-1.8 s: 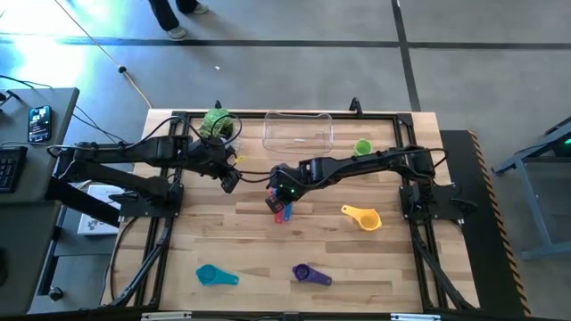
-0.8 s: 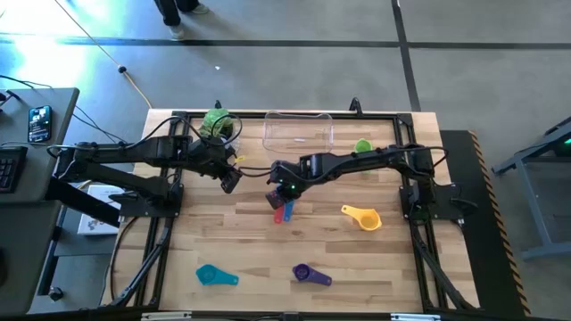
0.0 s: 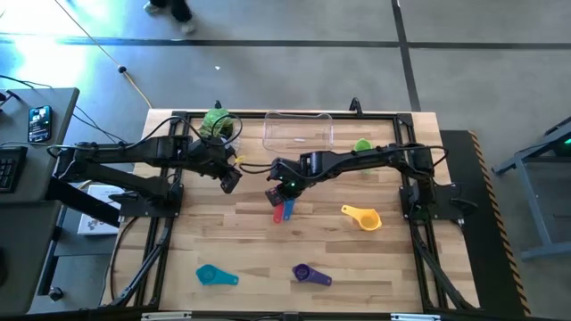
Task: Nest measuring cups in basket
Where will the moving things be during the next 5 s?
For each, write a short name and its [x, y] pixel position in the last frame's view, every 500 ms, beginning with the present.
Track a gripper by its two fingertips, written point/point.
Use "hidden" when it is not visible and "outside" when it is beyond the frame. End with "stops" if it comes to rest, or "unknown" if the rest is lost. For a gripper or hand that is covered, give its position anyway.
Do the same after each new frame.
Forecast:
robot's left gripper: [240, 173]/[241, 175] [240, 173]/[241, 175] [240, 174]/[241, 176] [240, 174]/[241, 176] [240, 174]/[241, 176] [239, 180]/[240, 183] [245, 192]/[247, 194] [252, 201]/[254, 203] [261, 210]/[263, 211] [264, 211]/[265, 213] [264, 217]/[265, 219]
robot's right gripper: [281, 197]/[282, 196] [279, 197]/[283, 195] [297, 207]/[302, 205] [299, 212]/[304, 211] [294, 215]/[299, 213] [289, 215]/[294, 213] [289, 215]/[294, 214] stops

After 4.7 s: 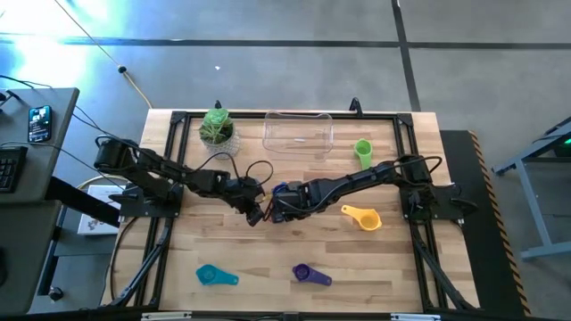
robot's left gripper: [263, 216]/[264, 218] [262, 217]/[264, 219] [255, 202]/[257, 204] [262, 205]/[264, 207] [265, 208]/[266, 210] [267, 210]/[268, 212] [262, 211]/[263, 213] [258, 201]/[258, 203] [246, 187]/[246, 189] [240, 183]/[241, 185] [240, 181]/[241, 183]
robot's right gripper: [287, 214]/[293, 212] [283, 212]/[288, 211] [283, 214]/[288, 213] [284, 214]/[289, 213] [283, 214]/[288, 213] [281, 211]/[286, 210] [281, 210]/[286, 209] [296, 201]/[302, 198] [319, 209]/[324, 206] [339, 228]/[345, 226] [363, 230]/[370, 230]

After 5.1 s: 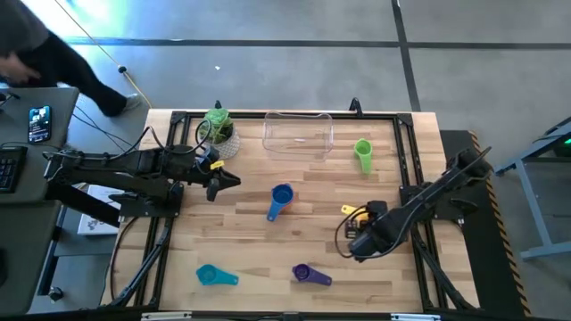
yellow measuring cup: [363, 218] [363, 218] [363, 218] [363, 218] [363, 218] [359, 216] [339, 203] [308, 182] [287, 179] [277, 186] [277, 194]
robot's left gripper: [240, 181]/[241, 183] [240, 177]/[241, 179] [240, 173]/[241, 175] [240, 173]/[241, 174] [240, 172]/[241, 173] [240, 172]/[241, 173] [239, 174]/[240, 175] [239, 177]/[240, 178] [240, 176]/[241, 176] [241, 171]/[242, 171] [240, 171]/[242, 172]
robot's right gripper: [367, 229]/[373, 230] [368, 230]/[374, 228] [368, 227]/[372, 223] [362, 227]/[366, 223] [364, 229]/[367, 225] [365, 226]/[365, 226] [339, 217]/[339, 217] [310, 191]/[310, 191] [291, 179]/[291, 179] [287, 197]/[287, 197] [289, 198]/[289, 198]

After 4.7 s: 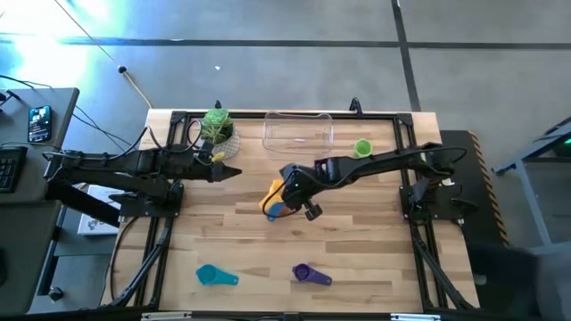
robot's left gripper: [240, 171]/[242, 172] [240, 172]/[241, 172] [240, 171]/[241, 172] [240, 172]/[242, 172] [244, 180]/[246, 181] [251, 190]/[253, 192] [257, 201]/[259, 202] [266, 209]/[268, 210] stops
robot's right gripper: [287, 200]/[287, 200] [291, 198]/[291, 198] [293, 199]/[292, 197] [293, 200]/[292, 197] [291, 200]/[291, 196] [291, 198]/[292, 195] [291, 199]/[293, 196] [292, 199]/[293, 196] [297, 201]/[299, 199] [296, 217]/[298, 215] [285, 219]/[287, 217]

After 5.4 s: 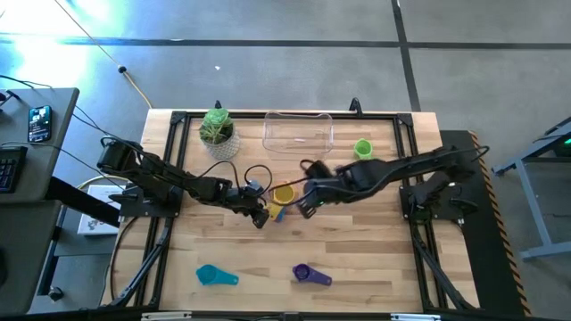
robot's left gripper: [268, 212]/[269, 214] [268, 212]/[269, 214] [268, 210]/[269, 211] [268, 206]/[270, 207] [269, 206]/[270, 208] [270, 206]/[272, 208] [272, 207]/[273, 208] [277, 210]/[279, 211] [277, 210]/[279, 211] [272, 207]/[273, 208] [261, 189]/[262, 191]
robot's right gripper: [307, 193]/[310, 190] [321, 188]/[324, 186] [316, 200]/[318, 199] [298, 210]/[299, 209] [292, 211]/[293, 211] [290, 208]/[292, 208] [290, 206]/[291, 206] [291, 209]/[292, 209] [292, 210]/[293, 210] [303, 201]/[305, 200] [323, 167]/[325, 167]

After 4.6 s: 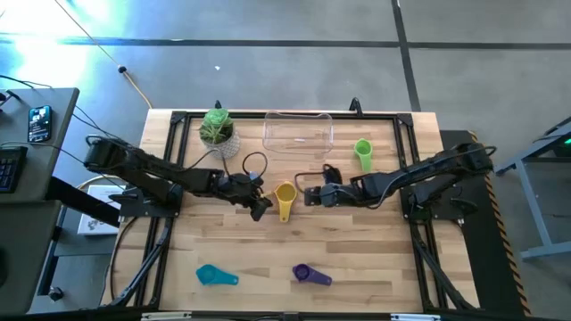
green measuring cup: [363, 154] [363, 154] [363, 154] [363, 154] [363, 154] [364, 154] [365, 155] [363, 161] [344, 174] [308, 177] [286, 179]
robot's left gripper: [271, 204]/[272, 206] [259, 184]/[260, 186] [244, 164]/[246, 166] [238, 149]/[240, 151] [236, 144]/[238, 145] [236, 144]/[238, 145] [236, 144]/[238, 145] [236, 144]/[238, 145] [238, 148]/[239, 150] [234, 160]/[236, 162] [233, 161]/[235, 163]
robot's right gripper: [307, 195]/[308, 194] [328, 160]/[330, 160] [347, 137]/[349, 137] [356, 133]/[361, 131] [354, 150]/[359, 148] [355, 154]/[359, 151] [358, 156]/[360, 155] [356, 161]/[356, 161] [337, 167]/[338, 167] [293, 173]/[293, 173] [273, 164]/[274, 164]

